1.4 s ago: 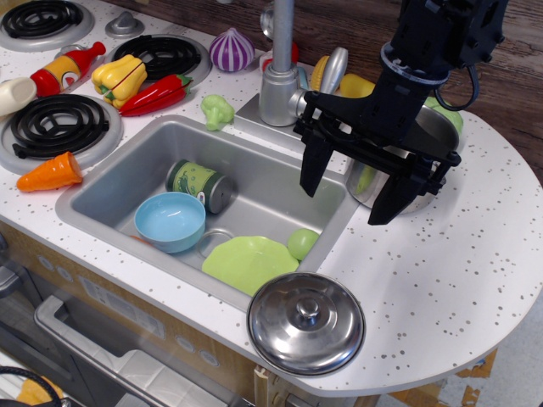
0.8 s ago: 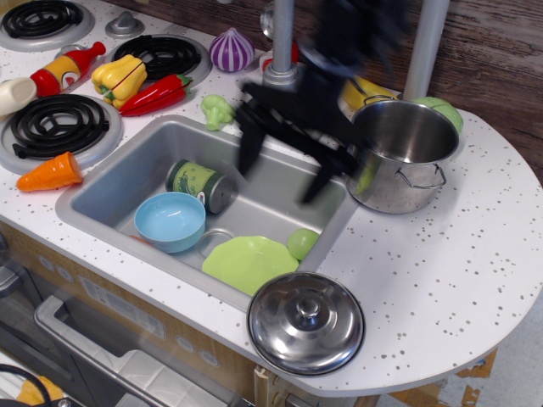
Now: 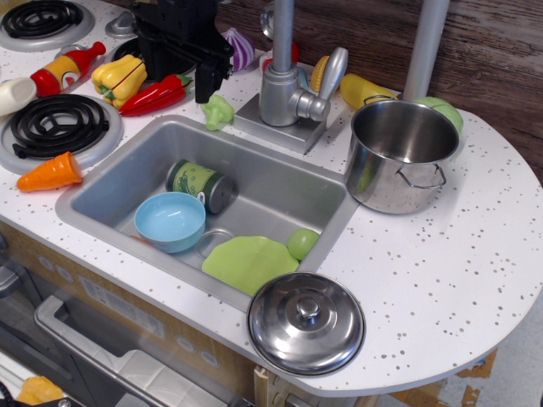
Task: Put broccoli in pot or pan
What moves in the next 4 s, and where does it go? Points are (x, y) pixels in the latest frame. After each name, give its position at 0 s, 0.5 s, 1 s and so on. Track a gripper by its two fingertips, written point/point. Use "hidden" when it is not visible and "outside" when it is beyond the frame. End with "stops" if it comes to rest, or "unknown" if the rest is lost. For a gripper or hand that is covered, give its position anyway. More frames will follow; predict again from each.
green toy broccoli: (217, 111) (217, 111) (217, 111) (217, 111) (219, 109) (221, 106) (221, 103) (241, 72) (336, 75)
black robot gripper: (155, 79)/(202, 103) (179, 90)/(217, 110) (189, 102)/(225, 121) (192, 114)/(226, 133) (190, 114)/(221, 132) (189, 114)/(216, 128) (199, 122)/(210, 127) (211, 90)/(229, 95) (313, 100)/(336, 109)

